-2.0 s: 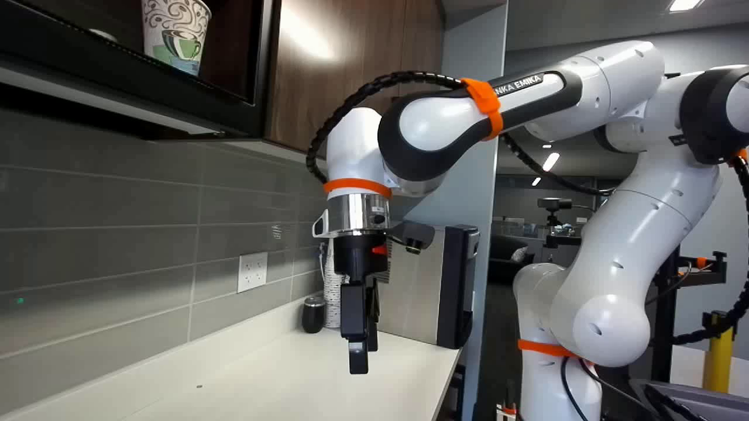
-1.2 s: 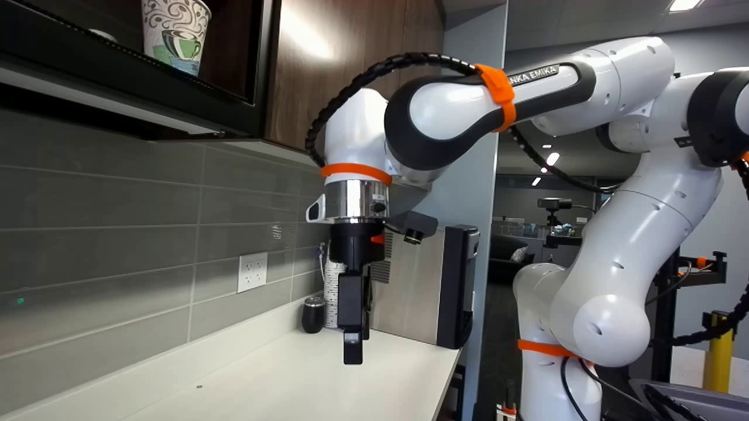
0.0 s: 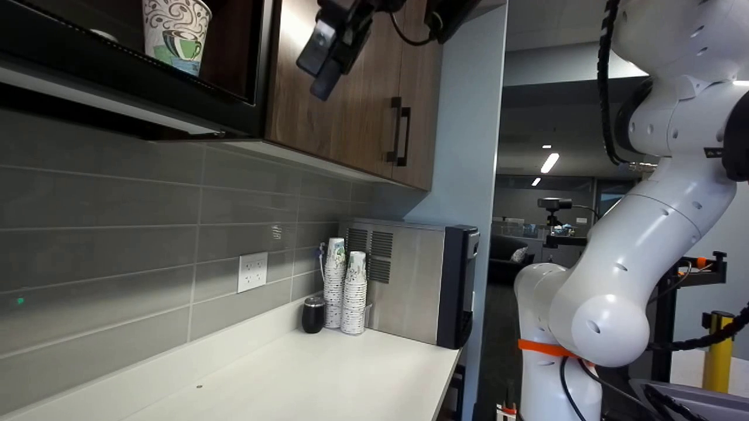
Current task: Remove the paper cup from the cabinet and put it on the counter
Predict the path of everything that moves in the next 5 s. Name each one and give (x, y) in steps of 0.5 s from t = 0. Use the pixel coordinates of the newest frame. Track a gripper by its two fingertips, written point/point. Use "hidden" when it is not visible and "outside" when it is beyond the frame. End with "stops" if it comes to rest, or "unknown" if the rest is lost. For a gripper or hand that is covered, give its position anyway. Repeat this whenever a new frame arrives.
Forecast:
patterned paper cup: (174, 41) (174, 41) (174, 41) (167, 34) (172, 37) (176, 39) (176, 39) (176, 39) (175, 39) (184, 33) (228, 11)
gripper: (316, 97)/(306, 75) outside outside (199, 1)/outside outside outside outside (173, 15)/outside (166, 17)/(145, 9) (165, 6)/(164, 5) outside

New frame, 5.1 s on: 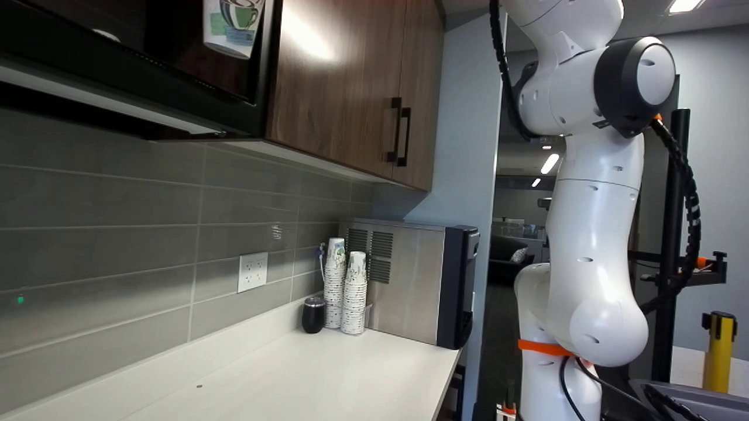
patterned paper cup: (234, 8) (283, 36) (293, 99) (277, 192) (272, 263) (261, 312) (252, 363) (258, 392) (260, 408) (255, 420) (240, 420)
gripper: outside (271, 6)/(270, 5) (278, 85)/(277, 85) (261, 179)/(261, 179) (257, 252)/(256, 252) (250, 304)/(249, 305) (236, 355)/(236, 356) (239, 392)/(238, 392) (249, 402)/(249, 403) outside outside

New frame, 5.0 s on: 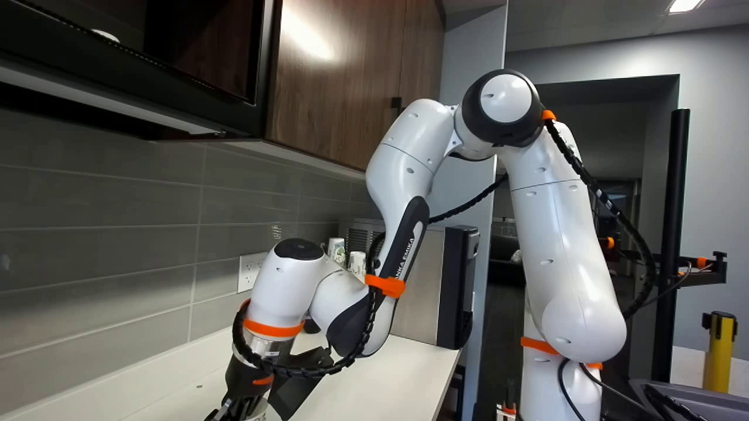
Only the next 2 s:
gripper: outside outside outside (232, 419)/outside (223, 410)/outside

